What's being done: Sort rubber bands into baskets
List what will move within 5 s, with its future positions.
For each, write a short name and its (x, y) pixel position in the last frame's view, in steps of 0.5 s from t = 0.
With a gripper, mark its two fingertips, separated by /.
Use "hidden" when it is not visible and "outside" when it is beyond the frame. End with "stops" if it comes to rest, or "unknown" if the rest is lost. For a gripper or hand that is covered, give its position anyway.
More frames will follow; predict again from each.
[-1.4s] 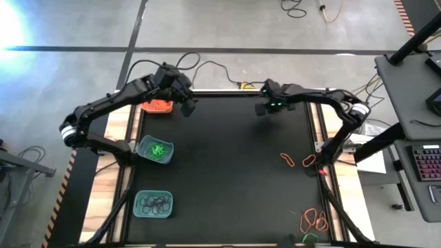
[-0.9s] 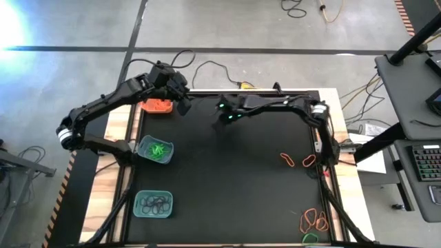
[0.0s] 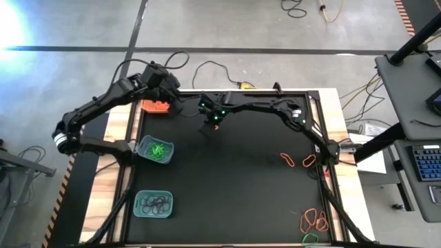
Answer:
orange rubber band: (212, 129) (211, 129) (211, 129) (211, 130) (212, 130) (213, 130) hidden hidden hidden hidden (158, 106)
left gripper: (181, 107)/(183, 101) (187, 118)/(190, 110) (194, 129)/(198, 120) (200, 134)/(203, 125) (205, 134)/(208, 127) (210, 134)/(212, 129) (202, 128)/(203, 125) (184, 119)/(186, 117) (166, 110)/(168, 108) (159, 105)/(163, 103) (159, 104)/(167, 100)
right gripper: (209, 130)/(209, 127) (218, 125)/(217, 120) (226, 120)/(225, 112) (229, 118)/(228, 110) (229, 118)/(228, 110) (229, 118)/(228, 110) (231, 118)/(230, 109) (234, 117)/(234, 107) (237, 116)/(238, 106) (242, 118)/(242, 108) (247, 123)/(246, 113)

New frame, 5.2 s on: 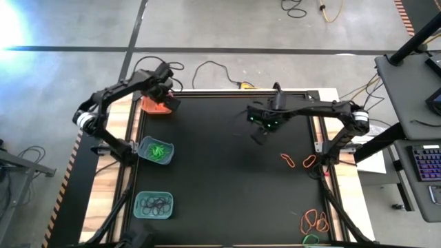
orange rubber band: (287, 160) (287, 160) (287, 160) (289, 159) (269, 152) hidden (214, 140) stops
left gripper: (159, 104)/(168, 99) (184, 106)/(188, 100) (209, 107)/(208, 100) (214, 107)/(212, 100) (214, 107)/(212, 100) (205, 112)/(203, 104) (186, 121)/(186, 113) (194, 122)/(194, 113) (208, 121)/(207, 113) (212, 135)/(213, 126) (214, 142)/(215, 136)
right gripper: (249, 125)/(247, 114) (264, 141)/(264, 132) (279, 157)/(281, 149) (285, 158)/(286, 154) (267, 151)/(268, 148) (231, 138)/(231, 135) (216, 141)/(216, 137) (221, 134)/(221, 126) (234, 110)/(234, 100) (240, 112)/(241, 101) (245, 113)/(245, 103)

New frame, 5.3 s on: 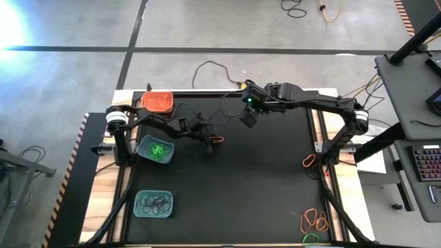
orange rubber band: (216, 140) (216, 139) (215, 138) (215, 137) (216, 137) hidden hidden (160, 104) stops
left gripper: (213, 141)/(214, 138) (210, 141)/(212, 133) (208, 140)/(211, 130) (211, 140)/(213, 132) (214, 139)/(216, 135) (212, 133)/(214, 131) (199, 122)/(200, 120) (160, 103)/(163, 102) (157, 105)/(164, 103) (156, 104)/(165, 101) (171, 104)/(178, 97)
right gripper: (245, 114)/(245, 104) (244, 117)/(244, 106) (244, 119)/(244, 109) (244, 123)/(244, 113) (245, 127)/(245, 116) (245, 128)/(245, 118) (245, 129)/(245, 118) (244, 128)/(244, 118) (244, 128)/(244, 118) (252, 135)/(252, 124) (271, 149)/(271, 140)

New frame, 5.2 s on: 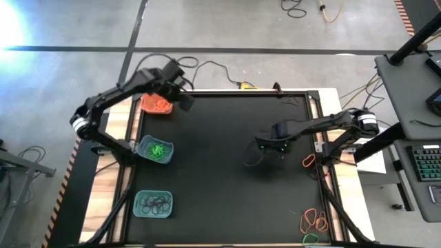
orange rubber band: (309, 161) (309, 161) (307, 160) (302, 160) (298, 160) hidden (231, 150) (222, 155) (215, 159) (219, 162) (219, 162)
left gripper: (181, 104)/(187, 96) (193, 135)/(196, 127) (200, 155)/(201, 146) (208, 155)/(207, 145) (215, 157)/(213, 147) (212, 168)/(210, 158) (205, 169)/(204, 159) (199, 171)/(199, 162) (195, 173)/(195, 164) (205, 174)/(206, 164) (217, 174)/(218, 164)
right gripper: (279, 156)/(280, 147) (293, 162)/(294, 153) (301, 164)/(302, 157) (296, 163)/(297, 158) (286, 161)/(286, 158) (253, 155)/(253, 153) (232, 152)/(232, 149) (222, 156)/(222, 153) (216, 161)/(216, 157) (225, 160)/(223, 151) (232, 157)/(230, 148)

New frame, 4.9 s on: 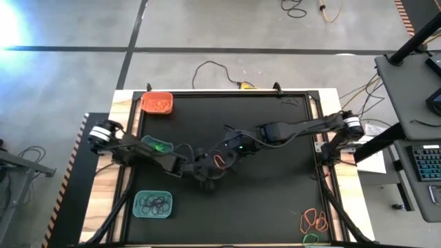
orange rubber band: (219, 162) (219, 162) (219, 162) (214, 158) (181, 129) (171, 118) (162, 107) (161, 106) (162, 106) hidden (165, 108)
left gripper: (216, 175)/(218, 165) (219, 169)/(220, 159) (216, 164)/(217, 161) (210, 160)/(211, 157) (181, 130)/(182, 127) (172, 118)/(173, 115) (162, 106)/(164, 104) (158, 106)/(162, 105) (158, 110)/(167, 106) (179, 128)/(184, 121) (192, 149)/(191, 140)
right gripper: (232, 158)/(229, 148) (234, 156)/(232, 147) (234, 156)/(232, 146) (234, 149)/(232, 139) (232, 147)/(229, 138) (230, 147)/(228, 138) (229, 147)/(227, 138) (230, 148)/(228, 138) (232, 151)/(230, 141) (244, 175)/(241, 166) (273, 208)/(269, 200)

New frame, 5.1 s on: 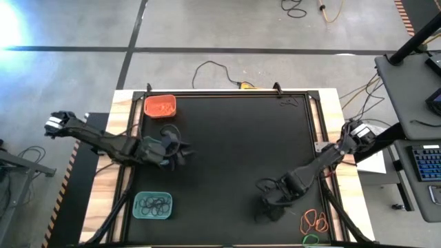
orange rubber band: (310, 216) (310, 216) (310, 216) (310, 216) (308, 219) (282, 209) hidden hidden (220, 169) stops
left gripper: (194, 153)/(192, 144) (201, 153)/(198, 145) (202, 151)/(198, 143) (201, 151)/(197, 143) (197, 147)/(193, 139) (189, 146)/(185, 139) (179, 152)/(176, 144) (180, 157)/(177, 148) (196, 160)/(193, 152) (211, 172)/(212, 162) (220, 175)/(222, 168)
right gripper: (280, 214)/(275, 207) (305, 220)/(300, 214) (307, 218)/(303, 213) (307, 216)/(305, 214) (305, 218)/(303, 216) (279, 207)/(277, 205) (239, 186)/(238, 183) (220, 176)/(219, 172) (226, 168)/(223, 159) (258, 169)/(254, 160) (268, 169)/(264, 161)

